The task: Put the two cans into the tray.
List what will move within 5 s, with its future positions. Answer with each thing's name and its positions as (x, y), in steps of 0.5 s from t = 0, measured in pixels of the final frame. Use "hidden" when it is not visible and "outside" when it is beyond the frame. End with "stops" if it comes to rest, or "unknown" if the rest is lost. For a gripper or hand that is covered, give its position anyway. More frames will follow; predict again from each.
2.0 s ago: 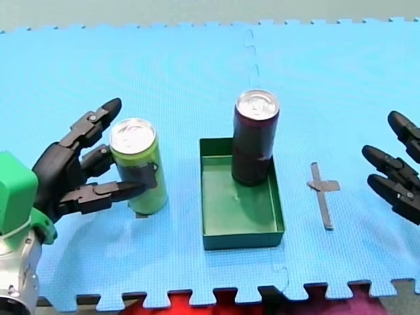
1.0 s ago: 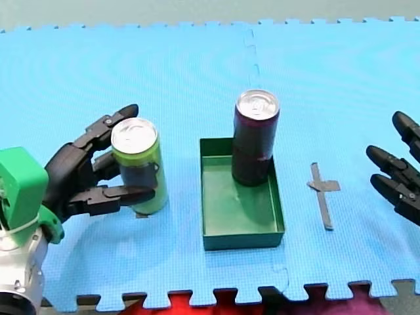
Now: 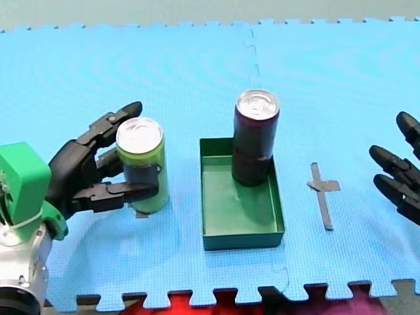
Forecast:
green can: (144, 166) (141, 165) (147, 165) (147, 159) (142, 156) (143, 163) (147, 164) (149, 155) (152, 132) (185, 110) (206, 110)
robot's left hand: (152, 160) (149, 159) (161, 158) (160, 151) (156, 148) (156, 155) (161, 155) (163, 146) (167, 124) (199, 99) (225, 105)
robot's right hand: (385, 162) (386, 161) (390, 160) (392, 158) (393, 156) (389, 159) (387, 160) (383, 162) (374, 166) (370, 168) (369, 169)

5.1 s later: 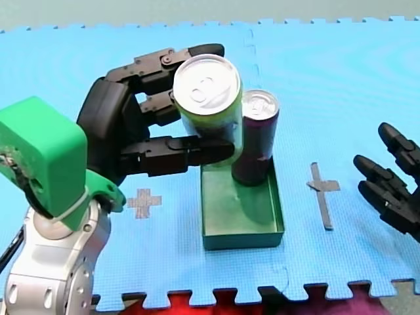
green can: (209, 111) (226, 125) (238, 142) (238, 149) (234, 156) (230, 161) (230, 162) (234, 165) (236, 174) (236, 182) (234, 189)
robot's left hand: (229, 106) (245, 120) (251, 138) (252, 143) (249, 150) (242, 153) (240, 153) (247, 158) (252, 164) (249, 174) (247, 180)
robot's right hand: (369, 169) (371, 169) (374, 168) (375, 167) stops

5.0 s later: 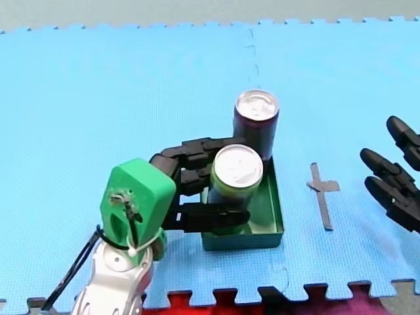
green can: (234, 189) (230, 190) (223, 189) (221, 187) (228, 189) (234, 196) (232, 195) (225, 192) stops
robot's left hand: (247, 180) (243, 181) (236, 184) (230, 179) (229, 183) (231, 197) (211, 193) (201, 184) (200, 186) (158, 189) (117, 175)
robot's right hand: (375, 165) (373, 166) (373, 166) (373, 166) (373, 166) (370, 167) (370, 167) (371, 168) (373, 167) (373, 165) (362, 166)

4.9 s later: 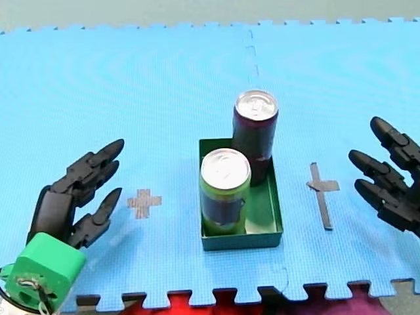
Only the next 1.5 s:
robot's left hand: (122, 175) (95, 188) (102, 192) (108, 197)
robot's right hand: (365, 168) (358, 163) (354, 162) (351, 166)

